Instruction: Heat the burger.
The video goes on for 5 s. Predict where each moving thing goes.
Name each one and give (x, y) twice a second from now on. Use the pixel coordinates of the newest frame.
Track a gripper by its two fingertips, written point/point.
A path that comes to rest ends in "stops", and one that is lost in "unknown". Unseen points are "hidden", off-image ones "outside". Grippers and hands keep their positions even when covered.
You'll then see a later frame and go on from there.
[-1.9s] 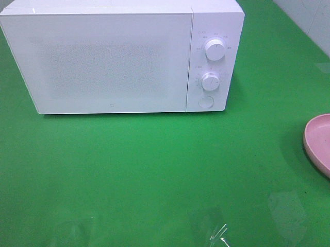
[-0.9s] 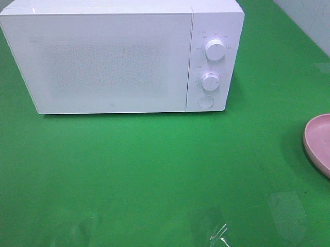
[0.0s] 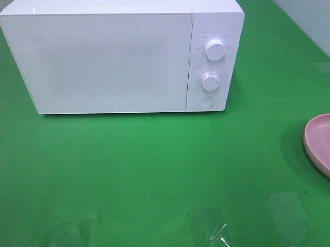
black gripper: outside outside outside outside (265, 87)/(329, 96) (235, 93)/(324, 103) (219, 90)/(302, 109) (217, 86)/(260, 125) (222, 98)/(233, 117) (218, 104)/(221, 113) (213, 107)/(214, 112)

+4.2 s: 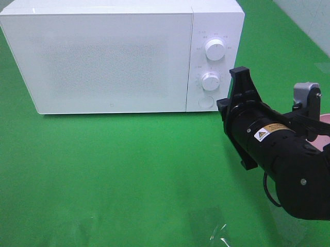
white microwave door: (103, 64) (103, 64) (103, 64) (103, 64) (103, 64) (103, 64) (103, 64) (103, 66) (94, 84) (64, 113) (46, 122)
black gripper: (221, 102)/(225, 113) (216, 106)/(218, 113) (212, 107)/(213, 111) (210, 103)/(211, 106) (206, 101)/(207, 104) (207, 100)/(208, 103) (206, 101)/(207, 104) (205, 101)/(206, 104) (204, 101)/(205, 104) (205, 101)/(206, 104) (209, 103)/(210, 106)

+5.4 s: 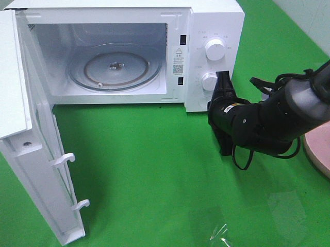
black gripper: (212, 104)/(213, 108) (207, 112)/(209, 115) (203, 119)/(205, 123) (205, 132)/(209, 135) (224, 156)/(229, 158) (248, 176)/(260, 176) (268, 174)/(292, 171) (285, 162)/(319, 157) (301, 150)/(329, 146) (305, 151)/(329, 147) (296, 156)/(329, 150)

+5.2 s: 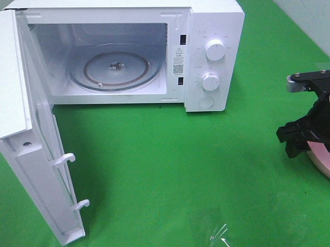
black gripper: (291, 156)/(329, 150) (299, 150)/(329, 146) (296, 159)/(329, 154) (294, 166)/(329, 161) (303, 163)/(324, 158) (311, 161)/(320, 156) (311, 164)/(319, 158) (313, 166)/(320, 160) (318, 171)/(323, 166) (320, 175)/(324, 169) (318, 178)/(321, 171)

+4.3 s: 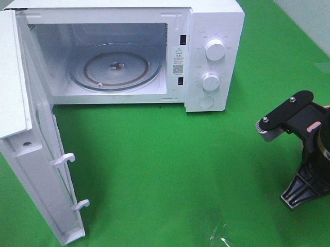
pink plate: (329, 145) (327, 146) (324, 147) (305, 144) (276, 139) (246, 134) (216, 136) (197, 128) (196, 136) (195, 133) (188, 128)
burger: hidden hidden (329, 127) (311, 121) (279, 112) (247, 102) (213, 101) (185, 97) (179, 109) (179, 107) (174, 101)
black gripper: (321, 174)/(325, 168) (319, 177)/(322, 170) (316, 179)/(319, 172) (303, 179)/(305, 172) (283, 176)/(284, 169) (262, 174)/(263, 166) (238, 179)/(239, 171) (225, 168)/(227, 161) (231, 169)/(233, 162) (236, 156)/(237, 150) (230, 148)/(232, 142)

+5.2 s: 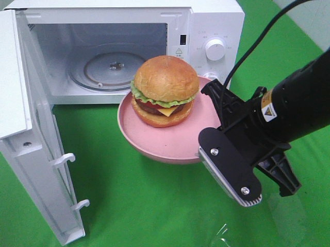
pink plate: (175, 119) (151, 111) (126, 103) (114, 93) (107, 81) (114, 70) (117, 65) (117, 63) (113, 62) (111, 64) (111, 69)
burger: (164, 91) (142, 85) (119, 79) (109, 68) (103, 54) (109, 47) (114, 43) (114, 42) (110, 41) (108, 44) (108, 49)
black gripper: (219, 137)/(221, 131) (188, 128)/(189, 122) (157, 119)/(158, 114) (139, 109)/(140, 104) (126, 98)/(127, 93) (127, 87)/(128, 83) (127, 81)/(128, 77) (125, 79)/(126, 75) (123, 79)/(123, 72) (120, 82)/(119, 68) (120, 90)/(119, 65)

